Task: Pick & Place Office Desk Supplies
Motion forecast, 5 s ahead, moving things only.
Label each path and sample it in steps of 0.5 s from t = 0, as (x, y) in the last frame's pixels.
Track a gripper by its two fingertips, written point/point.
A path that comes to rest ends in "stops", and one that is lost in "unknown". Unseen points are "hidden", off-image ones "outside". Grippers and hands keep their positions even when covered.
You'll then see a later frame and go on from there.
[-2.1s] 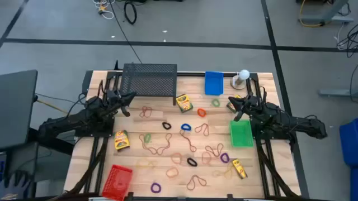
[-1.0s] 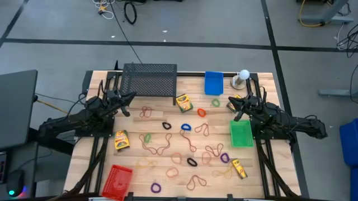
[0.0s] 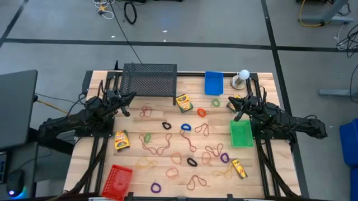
robot's left gripper: (137, 93)/(137, 93) (137, 93)/(137, 93) (137, 93)/(137, 93) (137, 93)/(137, 93) (137, 93)/(137, 93) (139, 98)/(139, 98) (139, 106)/(139, 106) (141, 107)/(141, 107) (135, 104)/(135, 105) (133, 123)/(133, 123) (123, 148)/(122, 149)

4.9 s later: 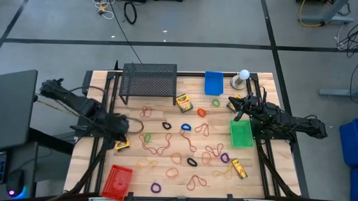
red plastic basket: (117, 183) (117, 183) (117, 183) (117, 183) (124, 177) (140, 163) (154, 109) (155, 78) (160, 67) stops
robot's left gripper: (126, 143)/(125, 144) (114, 161)/(112, 166) (123, 161)/(121, 168) (125, 166)/(124, 172) (127, 167)/(127, 168) (137, 153)/(137, 153) (146, 100)/(146, 100) (145, 77)/(145, 77) (150, 67)/(151, 67) (155, 67)/(155, 67) (153, 64)/(153, 64)

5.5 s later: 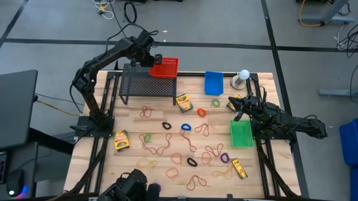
robot's left gripper: (153, 67)/(154, 67) (153, 67)/(155, 67) (149, 63)/(153, 63) (160, 68)/(161, 68) (174, 83)/(175, 83) (174, 99)/(174, 99) (171, 97)/(172, 98) (172, 99)/(172, 99) (172, 99)/(172, 99) (171, 98)/(171, 98) (161, 93)/(161, 93)
robot's right gripper: (228, 98)/(229, 98) (228, 98)/(229, 98) (228, 98)/(229, 98) (228, 98)/(229, 98) (229, 97)/(229, 96) (229, 95)/(229, 95) (220, 96)/(220, 95) (218, 93)/(220, 93) (220, 89)/(224, 90) (220, 89)/(222, 90) (220, 88)/(221, 88)

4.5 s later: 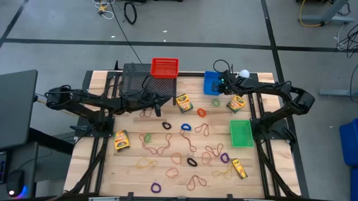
blue plastic basket: (213, 83) (211, 81) (200, 93) (183, 114) (168, 127) (157, 128) stops
robot's left gripper: (171, 98)/(171, 98) (161, 93)/(161, 93) (153, 88)/(154, 88) (153, 88)/(153, 88) (151, 89)/(151, 89) (151, 93)/(151, 93) (152, 96)/(152, 96) (156, 107)/(155, 107) (150, 128)/(150, 129) (152, 133)/(150, 139) (152, 132)/(151, 136)
robot's right gripper: (220, 89)/(222, 90) (220, 88)/(221, 88) (218, 86)/(219, 86) (202, 112)/(202, 112) (173, 126)/(173, 126) (164, 124)/(164, 124) (165, 120)/(166, 117) (179, 115)/(179, 114) (197, 114)/(197, 114) (200, 116)/(200, 116) (200, 116)/(200, 116)

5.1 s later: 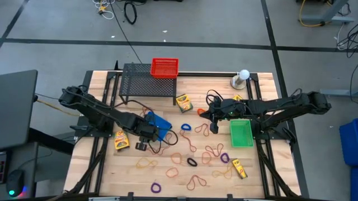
blue plastic basket: (155, 127) (155, 126) (152, 118) (145, 99) (137, 80) (133, 71) (133, 66) (135, 66) stops
robot's left gripper: (153, 132)/(151, 137) (153, 132)/(151, 138) (155, 134)/(155, 135) (153, 122)/(152, 123) (139, 89)/(139, 89) (133, 78)/(133, 78) (136, 75)/(136, 75) (137, 75)/(137, 75) stops

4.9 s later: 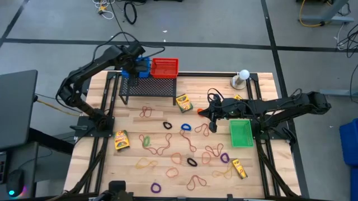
green plastic basket: (241, 133) (241, 133) (241, 133) (241, 133) (241, 133) (241, 133) (241, 133) (241, 133) (241, 133) (238, 133) (231, 133)
robot's left gripper: (138, 73)/(138, 76) (139, 67)/(140, 70) (146, 63)/(146, 64) (149, 62)/(149, 62) (147, 61)/(147, 61) (149, 62)/(149, 62) (152, 70)/(152, 70) (165, 95)/(165, 95) (166, 105)/(166, 105) (166, 104)/(166, 104) (159, 99)/(159, 99)
robot's right gripper: (198, 114)/(198, 113) (198, 114)/(199, 113) (198, 114)/(199, 113) (198, 114)/(199, 113) (198, 114)/(199, 113) (198, 114)/(199, 113) (209, 112)/(209, 112) (230, 122)/(231, 122) (236, 123)/(235, 117) (237, 124)/(236, 120) (231, 120)/(231, 120)

